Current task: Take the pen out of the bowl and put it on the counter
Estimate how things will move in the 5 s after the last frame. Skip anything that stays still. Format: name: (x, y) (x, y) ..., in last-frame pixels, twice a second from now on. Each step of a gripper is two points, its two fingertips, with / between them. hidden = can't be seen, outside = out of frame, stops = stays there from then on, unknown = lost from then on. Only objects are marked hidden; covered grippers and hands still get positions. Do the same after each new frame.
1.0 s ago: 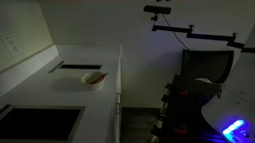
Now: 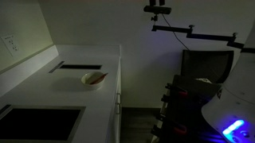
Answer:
red pen: (99, 79) (99, 79) (99, 79) (99, 79) (99, 79) (99, 79) (99, 79) (99, 79) (98, 75) (94, 71) (87, 79)
gripper: (160, 6)/(152, 6) (129, 31)/(120, 36) (104, 53)/(97, 62) (98, 61)/(91, 71) (98, 65)/(93, 75) (98, 74)/(96, 79) (96, 77)/(93, 82) (96, 80)/(95, 82) (94, 79)/(94, 80) (93, 70)/(92, 72) (78, 84)/(77, 86)

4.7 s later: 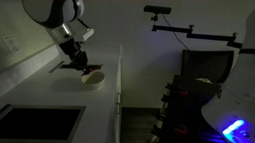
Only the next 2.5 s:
red pen: (92, 70) (84, 84) (76, 98) (76, 102) stops
gripper: (89, 72)/(88, 74) (73, 90)/(71, 92) (73, 97)/(70, 99) (74, 99)/(71, 102) (74, 93)/(65, 101) (77, 82)/(64, 95)

